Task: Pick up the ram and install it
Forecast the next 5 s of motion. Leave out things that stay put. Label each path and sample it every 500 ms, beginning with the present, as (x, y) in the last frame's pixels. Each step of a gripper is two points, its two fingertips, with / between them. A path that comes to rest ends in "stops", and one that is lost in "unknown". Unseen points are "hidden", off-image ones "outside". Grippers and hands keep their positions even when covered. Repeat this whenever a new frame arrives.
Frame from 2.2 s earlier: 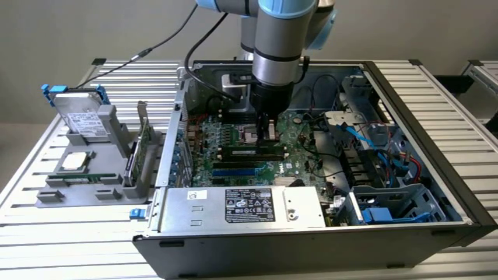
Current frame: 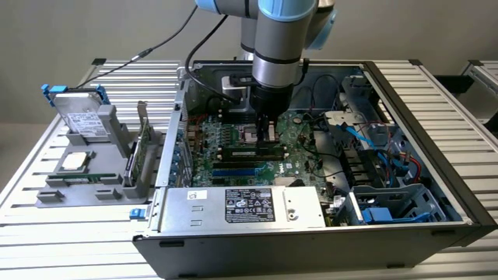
gripper: (260, 151)/(261, 152) (260, 151)/(261, 152) (260, 151)/(260, 153) (260, 152)/(260, 153) (260, 150)/(261, 154) (259, 147)/(261, 157) (259, 143)/(262, 155) (259, 138)/(261, 150) (259, 138)/(261, 149) (259, 142)/(260, 146) (260, 144)/(260, 144)

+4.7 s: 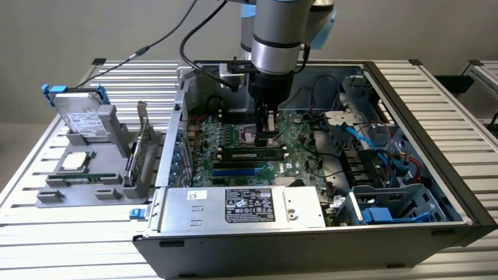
gripper: (260, 143)/(260, 145) (260, 144)/(260, 144) (260, 144)/(260, 144) (260, 144)/(260, 144) (261, 143)/(261, 143) (267, 143)/(267, 143) (268, 144)/(268, 144) stops

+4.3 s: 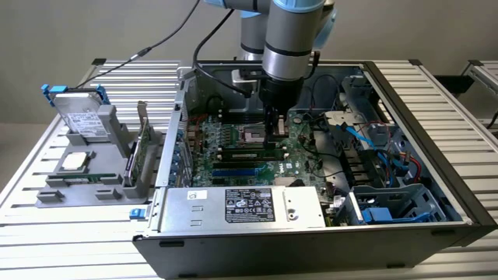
gripper: (269, 147)/(269, 147) (269, 147)/(269, 147) (269, 147)/(269, 147) (269, 148)/(269, 148) (269, 148)/(269, 148) (269, 148)/(269, 148) (268, 146)/(268, 147) (264, 147)/(264, 147) (259, 147)/(259, 147) (254, 147)/(254, 147) (250, 147)/(250, 147)

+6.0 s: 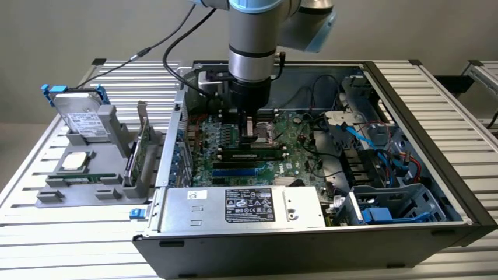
gripper: (243, 148)/(243, 148) (244, 150)/(244, 150) (244, 149)/(244, 149) (244, 146)/(244, 146) (245, 145)/(245, 145) (248, 144)/(248, 144) (252, 143)/(252, 143) (256, 144)/(256, 144) stops

